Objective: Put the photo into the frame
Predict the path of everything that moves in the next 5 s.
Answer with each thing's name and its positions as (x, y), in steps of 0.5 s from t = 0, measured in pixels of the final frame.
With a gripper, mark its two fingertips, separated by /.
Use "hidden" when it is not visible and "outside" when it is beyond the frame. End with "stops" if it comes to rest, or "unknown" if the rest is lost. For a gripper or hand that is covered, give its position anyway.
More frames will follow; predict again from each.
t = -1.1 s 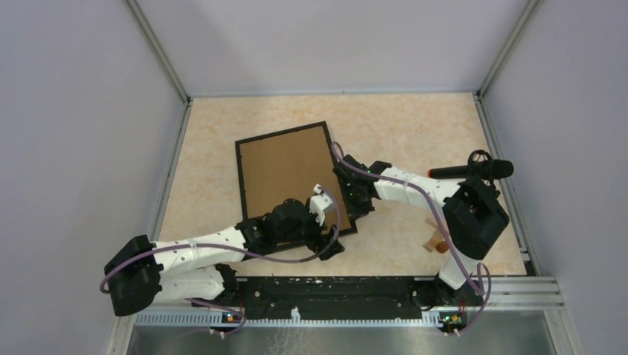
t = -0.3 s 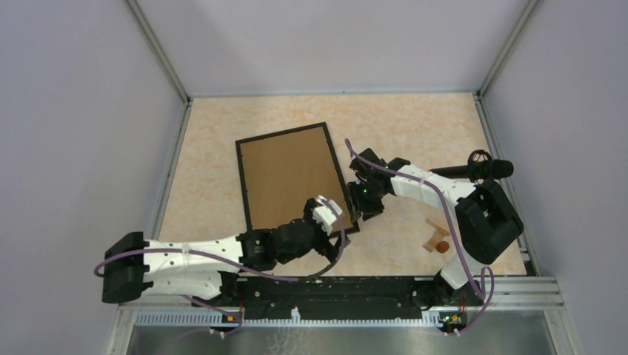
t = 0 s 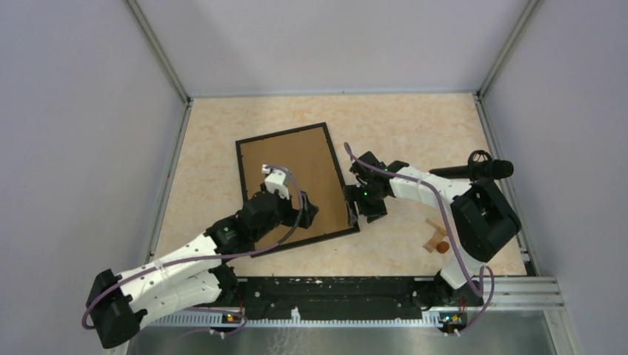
black picture frame with photo: (292, 184) (292, 184) (292, 184) (293, 184) (294, 184) (295, 183) (299, 180) (299, 175) (305, 168) (338, 158) (355, 148)
robot's left gripper: (293, 201)/(317, 208) (285, 207)/(310, 208) (304, 221)/(324, 226) (320, 237)/(336, 249) (336, 234)/(348, 262) (340, 222)/(346, 247) (340, 216)/(347, 238) (336, 208)/(338, 216) (334, 197)/(336, 200) (345, 173)/(349, 177) (320, 141)/(324, 142)
robot's right gripper: (350, 223)/(367, 221) (353, 219)/(361, 217) (350, 212)/(354, 211) (353, 212)/(353, 212) (356, 209)/(357, 209) (357, 209)/(357, 209) (359, 209)/(360, 209) (357, 204)/(357, 204) (358, 162)/(377, 160) (398, 135)/(420, 134) (411, 134)/(435, 135)

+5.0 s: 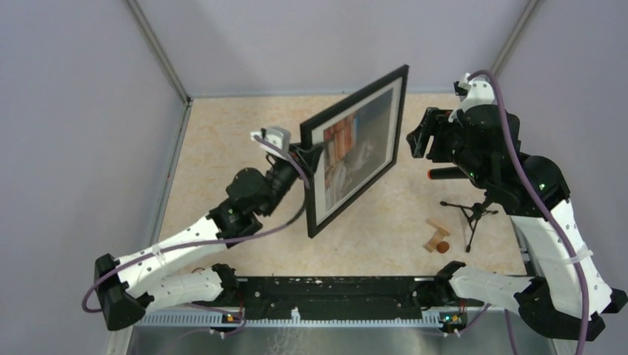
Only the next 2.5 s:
black picture frame with photo: (355, 148) (352, 143) (400, 167) stops
robot's left gripper: (319, 140)/(323, 142) (304, 140)/(306, 138) (347, 158)/(348, 155) (341, 155)/(352, 140) (289, 121)/(311, 111) (230, 67)/(258, 73)
robot's right gripper: (411, 134)/(435, 135) (411, 143)/(434, 143) (411, 148)/(434, 147) (406, 153)/(443, 151) (426, 138)/(464, 136) (450, 126)/(488, 125)

